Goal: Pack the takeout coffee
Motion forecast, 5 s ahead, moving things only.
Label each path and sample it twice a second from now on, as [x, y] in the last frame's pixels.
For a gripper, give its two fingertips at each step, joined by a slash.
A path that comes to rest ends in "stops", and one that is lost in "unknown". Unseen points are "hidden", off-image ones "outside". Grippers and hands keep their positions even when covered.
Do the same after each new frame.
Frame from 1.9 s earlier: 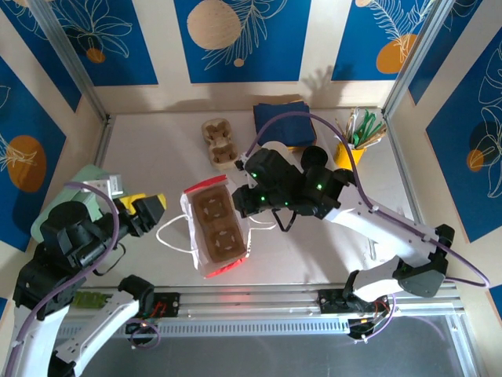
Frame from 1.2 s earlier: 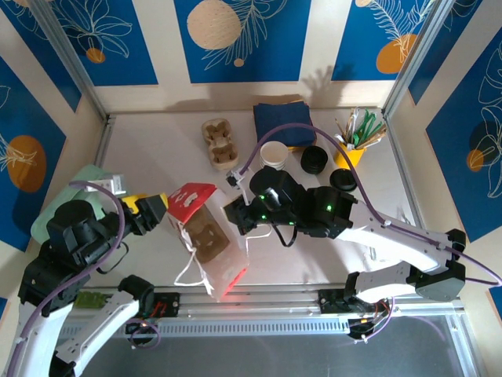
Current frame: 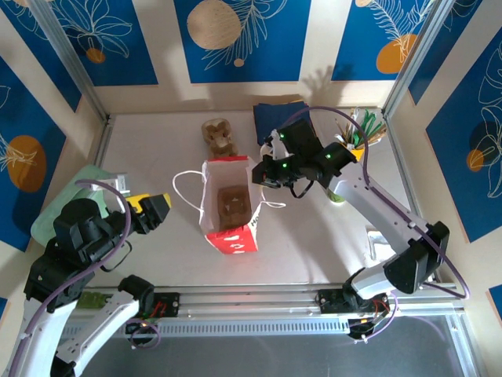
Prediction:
red paper bag: [231, 204] [235, 198] [237, 194] [240, 190] stops
cardboard cup carrier: [235, 215] [236, 212] [238, 209] [239, 205] stops
robot's left gripper: [151, 194]/[169, 194] [150, 195]/[168, 194] [150, 195]/[168, 194] [150, 195]/[168, 194] [150, 195]/[168, 194] [150, 196]/[169, 195] [171, 204]/[190, 205] [192, 210]/[208, 211] [206, 212]/[221, 214] [205, 213]/[221, 215] [193, 215]/[211, 217]
robot's right gripper: [253, 180]/[254, 180] [256, 174]/[257, 174] [255, 164]/[256, 164] [260, 161]/[260, 161] [258, 157]/[266, 160] [266, 146]/[279, 148] [315, 154]/[334, 161] [340, 171]/[359, 183] [342, 173]/[362, 184] [339, 174]/[360, 185] [337, 176]/[360, 185]

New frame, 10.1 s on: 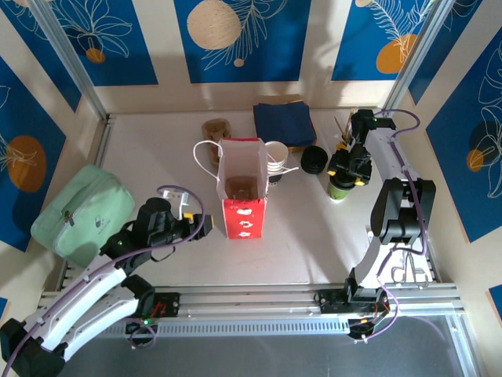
green coffee cup with black lid: [340, 184] [340, 184] [337, 185] [322, 187] [323, 176] [314, 160] [284, 150] [258, 161] [243, 181] [242, 187] [243, 190]
robot's left gripper: [193, 216]/[211, 218] [193, 216]/[211, 218] [193, 216]/[211, 218] [193, 215]/[210, 218] [196, 216]/[212, 220] [206, 220]/[222, 225] [222, 223]/[237, 231] [227, 222]/[241, 230] [221, 218]/[236, 227] [220, 219]/[235, 229] [226, 222]/[240, 232]
robot's right gripper: [335, 176]/[356, 182] [334, 177]/[356, 183] [330, 178]/[351, 183] [315, 183]/[337, 185] [317, 176]/[340, 177] [316, 153]/[341, 154] [280, 147]/[304, 144] [252, 164]/[275, 159] [237, 179]/[258, 174] [235, 184]/[256, 179] [236, 187]/[256, 183]

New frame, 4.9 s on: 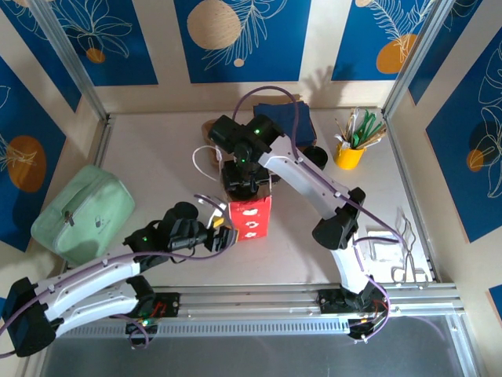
green coffee cup with black lid: [242, 189] [246, 191] [247, 191] [248, 194] [249, 196] [249, 197] [249, 196] [248, 196] [248, 197] [248, 198] [249, 201]
robot's left gripper: [223, 220]/[238, 231] [235, 225]/[247, 237] [230, 225]/[243, 239] [222, 223]/[234, 238] [222, 223]/[234, 239] [221, 222]/[234, 238] [221, 222]/[234, 238] [221, 221]/[234, 237] [220, 221]/[234, 236] stops
robot's right gripper: [236, 186]/[256, 182] [238, 190]/[258, 186] [239, 191]/[258, 186] [242, 194]/[261, 188] [243, 201]/[262, 194] [243, 202]/[261, 196] [243, 202]/[261, 196] [243, 202]/[261, 197] [242, 204]/[260, 198] stops

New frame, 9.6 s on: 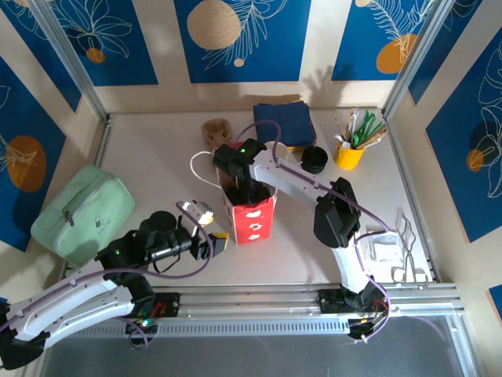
robot's right gripper: [239, 215]/[262, 209] [237, 214]/[264, 207] [236, 214]/[265, 207] [235, 212]/[264, 204] [238, 211]/[263, 205] [240, 211]/[262, 205] [241, 209]/[261, 203] [240, 205]/[260, 200] [240, 202]/[260, 196] stops

